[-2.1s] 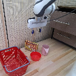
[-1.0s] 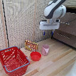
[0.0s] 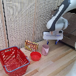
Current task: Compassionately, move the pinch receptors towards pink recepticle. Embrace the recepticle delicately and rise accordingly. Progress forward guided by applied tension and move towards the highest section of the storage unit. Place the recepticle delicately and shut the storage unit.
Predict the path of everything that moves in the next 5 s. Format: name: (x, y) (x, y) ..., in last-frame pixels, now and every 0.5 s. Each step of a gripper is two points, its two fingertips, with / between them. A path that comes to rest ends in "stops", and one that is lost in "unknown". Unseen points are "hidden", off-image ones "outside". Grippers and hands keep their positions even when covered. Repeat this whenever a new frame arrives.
pink mug: (45, 50) (45, 50) (44, 49) (45, 49) (44, 49) (45, 48) (46, 44) (47, 39) (46, 35) (44, 30) (43, 25)
gripper: (56, 43)/(49, 43) (54, 46)/(47, 46) (51, 48)/(44, 47) (51, 47)/(44, 47) (49, 47)/(46, 47) (49, 46)/(48, 46) (51, 43)/(50, 43) (52, 37)/(51, 37) (50, 33)/(50, 33) (47, 28)/(47, 28) (47, 23)/(46, 23)

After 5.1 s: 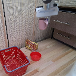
pink mug: (43, 24) (45, 16) (49, 9) (54, 3) (61, 0) (68, 0) (70, 3) (71, 7) hidden hidden hidden
gripper: (47, 22)/(46, 22) (48, 13)/(48, 13) (51, 4)/(51, 4) outside outside outside outside outside outside/(75, 12) outside/(73, 7) outside/(70, 3)

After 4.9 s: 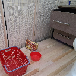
brown drawer with silver handle: (64, 21) (64, 21) (64, 21) (64, 21) (64, 21) (64, 21) (64, 21) (64, 21) (64, 21) (65, 21) (66, 20)
gripper: outside/(71, 3) (74, 2)/(64, 4) (73, 1)/(64, 6) (67, 7)/(59, 11) (62, 10)/(55, 15) (62, 11)/(56, 17) (61, 11)/(56, 18) (58, 13)/(54, 20) (59, 15)/(56, 23) (64, 16)/(60, 23) (66, 17)/(62, 22)

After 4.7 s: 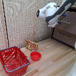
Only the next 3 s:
brown drawer with silver handle: (65, 21) (66, 20) (67, 20) (68, 19) (69, 19) (69, 18) (70, 18)
gripper: (65, 16)/(60, 23) (66, 18)/(63, 22) (66, 20)/(65, 21) (69, 19)/(68, 20) (71, 18)/(70, 19) (72, 18)/(71, 19) (70, 18)/(68, 21)

